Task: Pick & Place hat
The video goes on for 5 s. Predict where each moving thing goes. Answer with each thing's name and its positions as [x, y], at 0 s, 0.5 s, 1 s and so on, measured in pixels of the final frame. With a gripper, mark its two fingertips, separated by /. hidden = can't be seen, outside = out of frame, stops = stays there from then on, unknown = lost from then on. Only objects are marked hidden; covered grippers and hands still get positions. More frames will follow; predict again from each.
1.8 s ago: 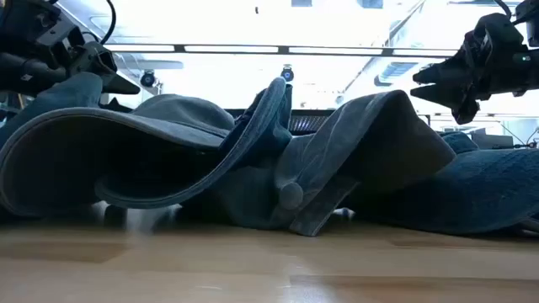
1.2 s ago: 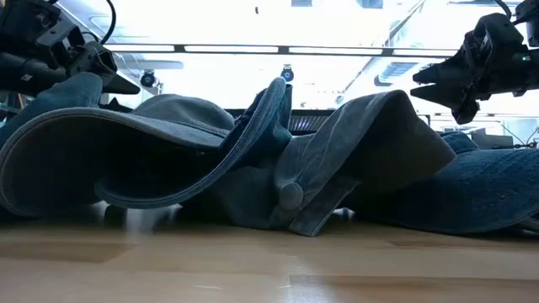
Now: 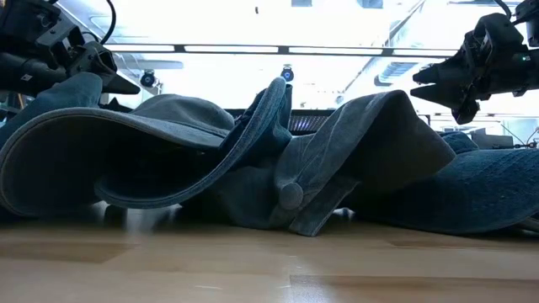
robot's right gripper: [414, 78]/[411, 90] [414, 78]/[411, 90] [414, 78]/[411, 90] [414, 78]/[411, 90] [415, 75]/[412, 89] [425, 65]/[418, 83] [420, 77]/[420, 91] [419, 94]/[421, 105] [422, 83]/[416, 95] [408, 62]/[404, 76] [413, 57]/[406, 71]

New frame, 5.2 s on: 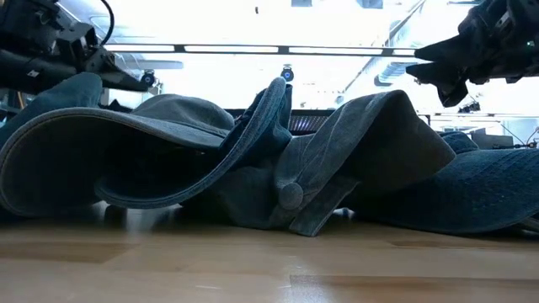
dark teal cap: [46, 143] [46, 143] [46, 143] [46, 143] [46, 143] [46, 143] [46, 143] [42, 143] [45, 104] [84, 62] [137, 42]
robot's left gripper: [151, 117]/[149, 91] [157, 73]/[149, 42] [116, 99]/[112, 75] [95, 136]/[116, 110] [103, 136]/[136, 111] [87, 143]/[122, 124] [94, 145]/[126, 128] [101, 134]/[108, 130] [94, 80]/[95, 79] [116, 15]/[117, 14] outside
robot's right gripper: [416, 54]/[408, 68] [418, 66]/[409, 80] stops

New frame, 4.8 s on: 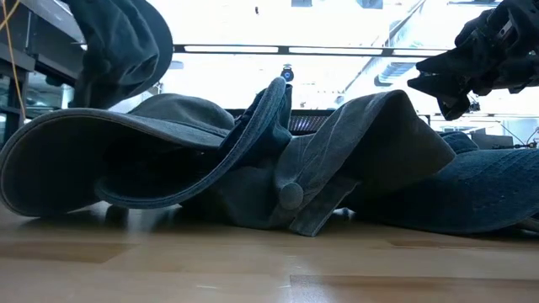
dark teal cap: [118, 49] [165, 31] [211, 13] [271, 8] [308, 7] [337, 3] [341, 2] [338, 3] [332, 4] [339, 15] [347, 26]
robot's right gripper: [418, 67]/[409, 81] [417, 61]/[409, 79] [413, 58]/[408, 79] [413, 25]/[407, 47] [409, 17]/[401, 41] outside/[384, 29] outside outside outside outside outside

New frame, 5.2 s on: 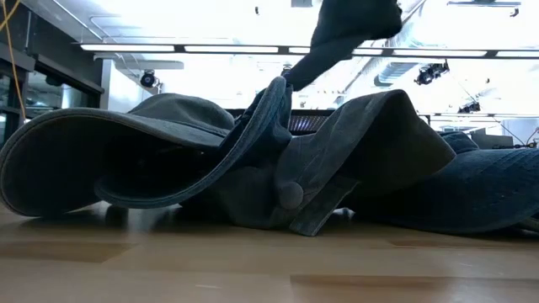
dark teal cap: [345, 29] [321, 15] [298, 10] [294, 5] [304, 9] [319, 20] [321, 27] [315, 29] [310, 32] [308, 33] [306, 35]

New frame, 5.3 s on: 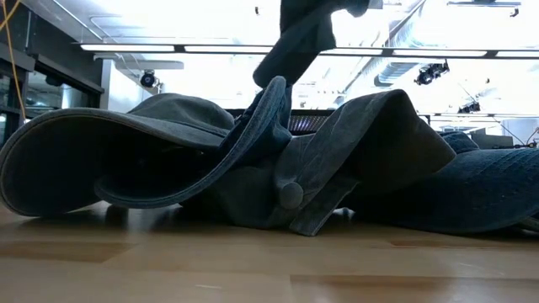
dark teal cap: [305, 35] [280, 56] [254, 76] [251, 94] [251, 106] [256, 107] [268, 92] [255, 102] [251, 105] stops
robot's left gripper: outside [272, 6]/[272, 6] [247, 41]/[247, 41] [248, 59]/[248, 59] [250, 76]/[250, 76] [262, 75]/[262, 75] [277, 62]/[277, 62] [256, 73]/[256, 73] [253, 74]/[253, 74] [257, 75]/[258, 75] [258, 80]/[263, 77]
robot's right gripper: outside outside outside/[340, 7] [344, 18]/[352, 31] [349, 29]/[358, 40] [351, 31]/[359, 42] [354, 37]/[363, 47] stops

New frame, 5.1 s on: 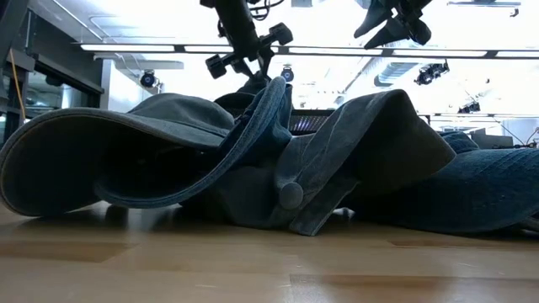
grey baseball cap: [118, 151] [118, 151] [118, 151] [118, 151] [118, 151] [118, 151] [118, 151] [115, 153] [135, 131] [185, 83] [236, 35]
robot's left gripper: [257, 81]/[264, 77] [256, 82]/[271, 76] [254, 69]/[269, 63] [240, 49]/[255, 42] [195, 48]/[213, 39] [154, 79]/[181, 63] [139, 101]/[166, 87] [131, 120]/[174, 101] [129, 131]/[151, 124] [168, 93]/[169, 92] [226, 22]/[226, 22]
robot's right gripper: [355, 37]/[363, 47] [355, 37]/[364, 48] [355, 37]/[364, 48] [360, 41]/[367, 52] [365, 41]/[370, 54] [365, 41]/[370, 54] [365, 42]/[370, 54] [367, 43]/[372, 55] [369, 45]/[374, 57] [369, 45]/[374, 57] outside/[348, 16]

